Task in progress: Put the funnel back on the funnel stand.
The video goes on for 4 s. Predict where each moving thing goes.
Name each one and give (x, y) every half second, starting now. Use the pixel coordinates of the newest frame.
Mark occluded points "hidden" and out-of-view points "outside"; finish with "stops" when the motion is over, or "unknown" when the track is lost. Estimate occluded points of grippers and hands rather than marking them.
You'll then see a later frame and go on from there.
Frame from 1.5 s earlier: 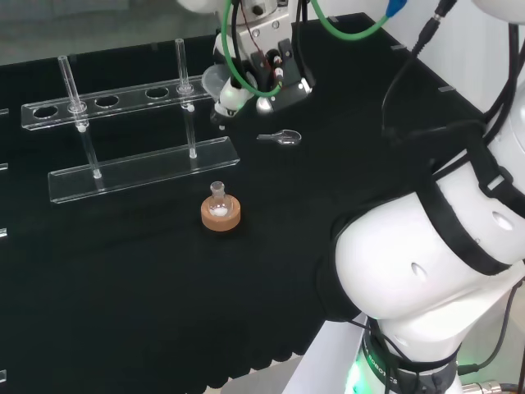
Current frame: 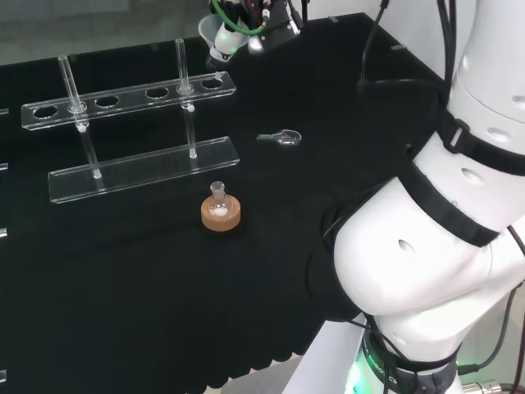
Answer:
translucent plastic funnel: (216, 35) (214, 31) (215, 39) (214, 43) (213, 53) (211, 68) (210, 76) stops
robot's hand: (221, 47) (222, 38) (220, 51) (219, 54) (217, 64) (214, 71) (200, 58) (201, 50) (219, 43)

